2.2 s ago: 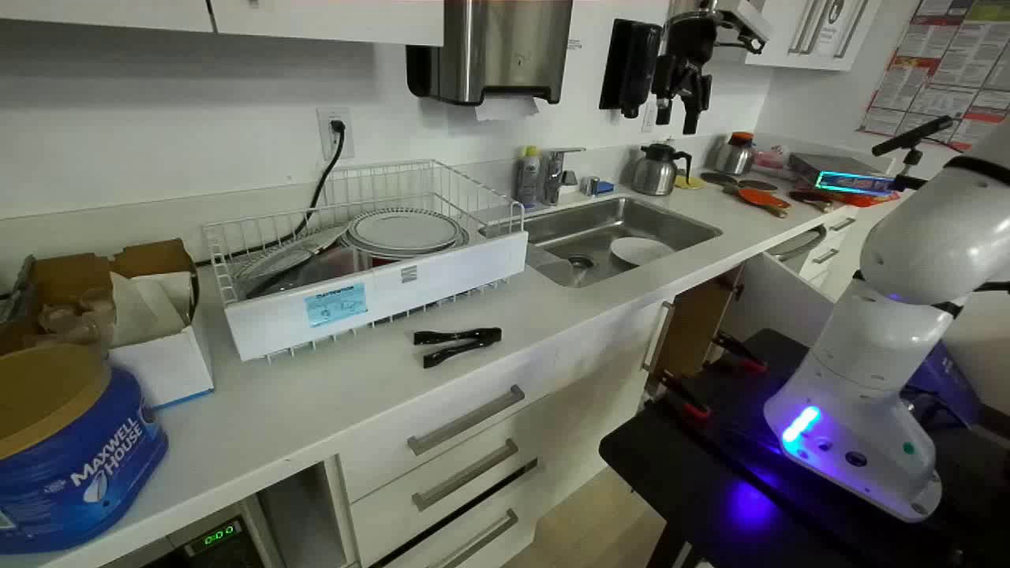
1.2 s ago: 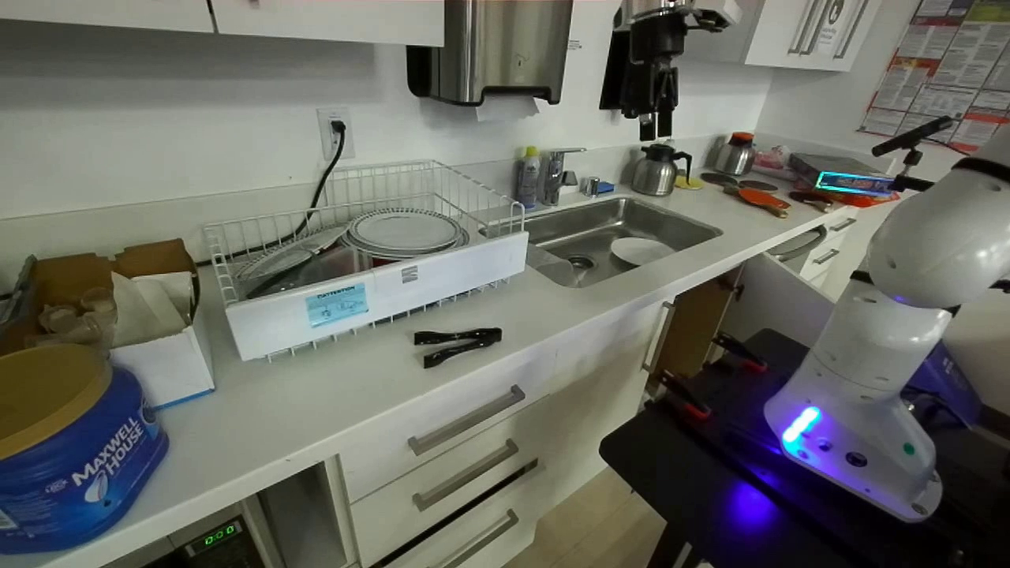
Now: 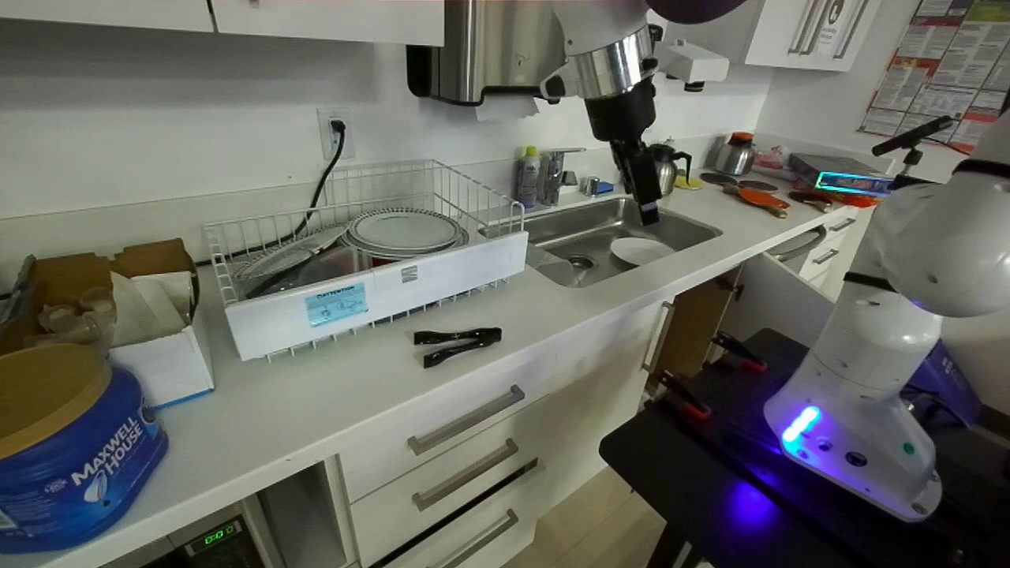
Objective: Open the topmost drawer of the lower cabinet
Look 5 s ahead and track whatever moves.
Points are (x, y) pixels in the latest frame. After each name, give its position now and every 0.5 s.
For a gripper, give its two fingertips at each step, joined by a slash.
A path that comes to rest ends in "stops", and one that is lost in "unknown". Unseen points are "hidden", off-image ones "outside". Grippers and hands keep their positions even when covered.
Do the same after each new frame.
gripper: (632, 193)/(648, 221) (583, 263)/(625, 302) (556, 304)/(608, 343) (539, 319)/(598, 351) (515, 374)/(576, 391) (510, 395)/(570, 406) (525, 401)/(583, 407) (521, 435)/(572, 454) (507, 447)/(543, 483) (497, 456)/(529, 498) (486, 453)/(504, 502)

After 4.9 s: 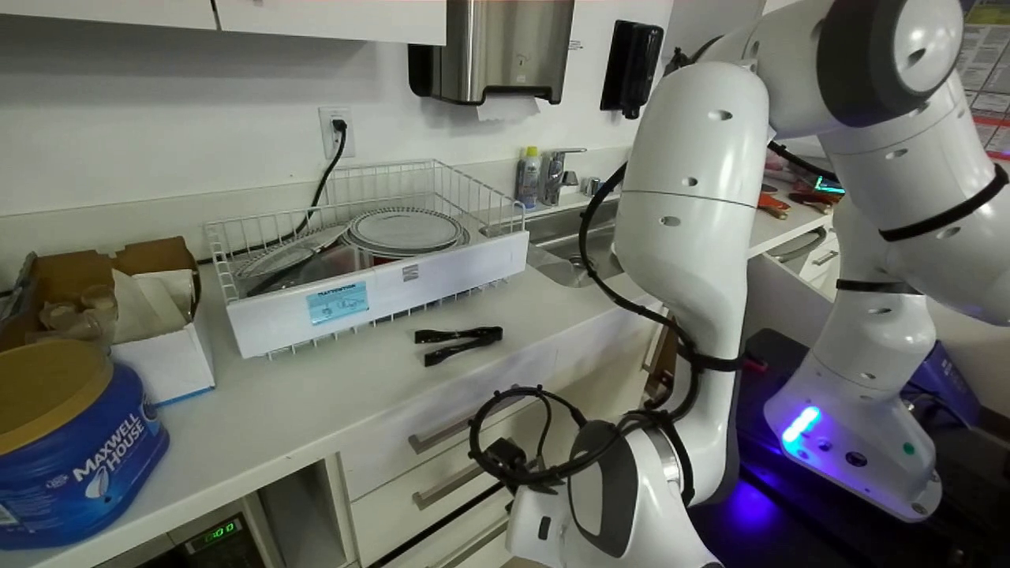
gripper: (489, 457)/(512, 504) (493, 438)/(499, 487) (492, 444)/(497, 492) (482, 413)/(479, 457) (466, 410)/(459, 450) (464, 415)/(458, 454) (455, 414)/(449, 451) (437, 414)/(433, 450) (433, 418)/(430, 447) (431, 427)/(430, 436) (433, 432)/(432, 438)

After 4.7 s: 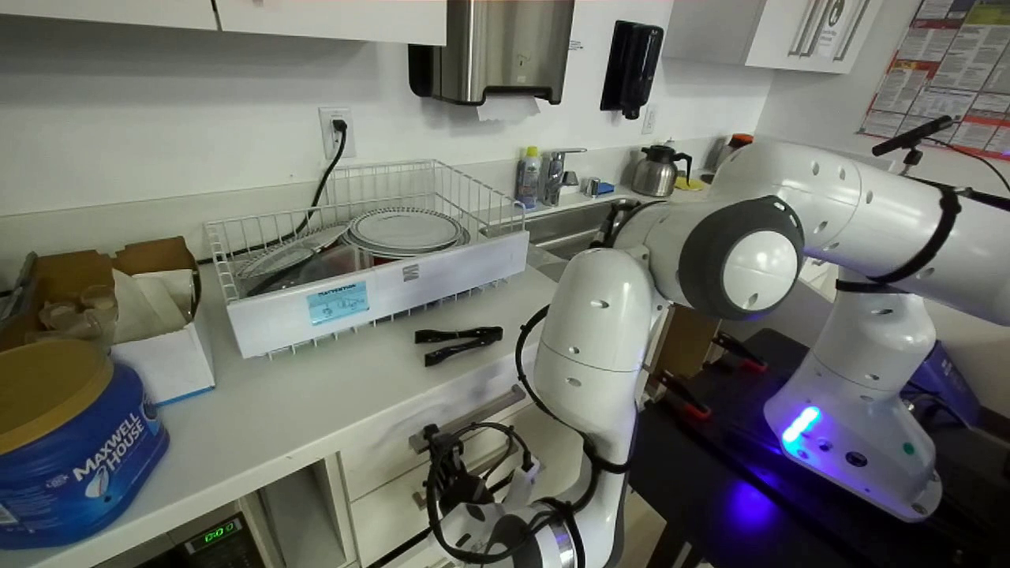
white drawer with metal handle: (454, 415) (460, 424) (472, 448) (483, 464) stops
gripper: (431, 429)/(430, 435) (441, 443)/(440, 449) (472, 485)/(471, 492) (500, 523)/(498, 530) (508, 530)/(506, 536) (552, 507)/(544, 536) (544, 497)/(540, 556) (536, 461)/(545, 533) (538, 474)/(548, 545) (507, 406)/(514, 477) (470, 337)/(490, 402)

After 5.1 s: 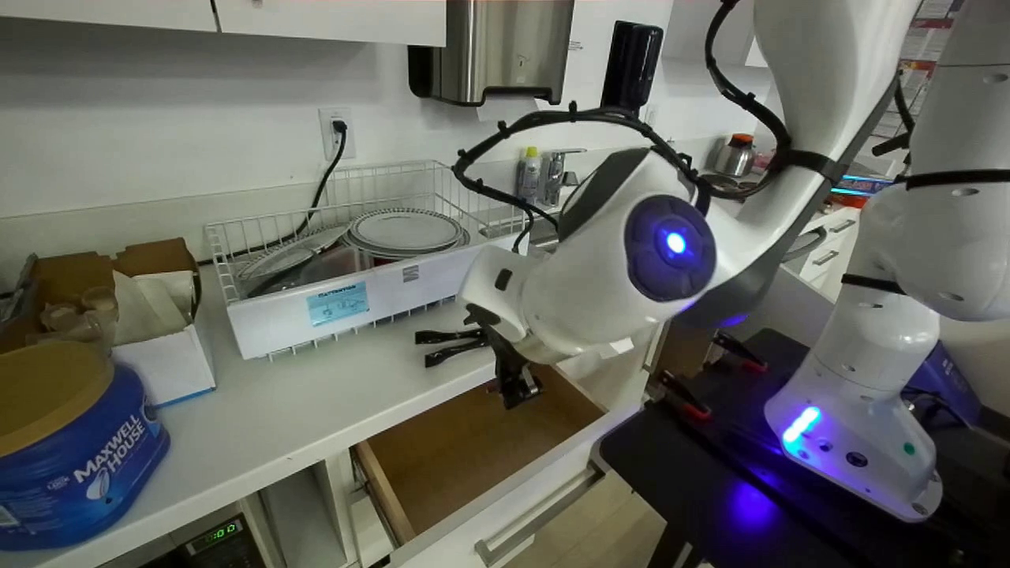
gripper: (469, 325)/(492, 386) (461, 310)/(490, 364) (458, 314)/(488, 366) (456, 305)/(486, 346) (467, 316)/(493, 353) (463, 334)/(489, 371) (455, 333)/(471, 359) (446, 334)/(460, 359) (446, 341)/(455, 357) (449, 350)/(450, 352) (445, 351)/(446, 354)

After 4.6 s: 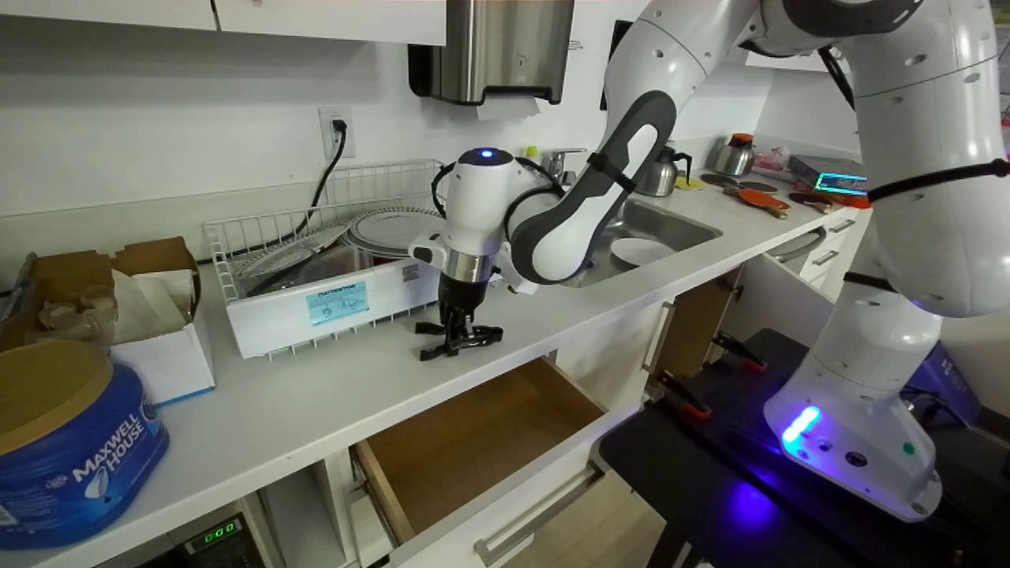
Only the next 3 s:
black tongs: (458, 338) (474, 355) (491, 372) (503, 381) (503, 410) (490, 450) (484, 464)
gripper: (449, 350)/(450, 352) (447, 354)/(449, 357) (484, 386)/(487, 390) (499, 395)/(502, 399) (501, 423)/(504, 426) (490, 450)/(494, 455) (469, 442)/(488, 471)

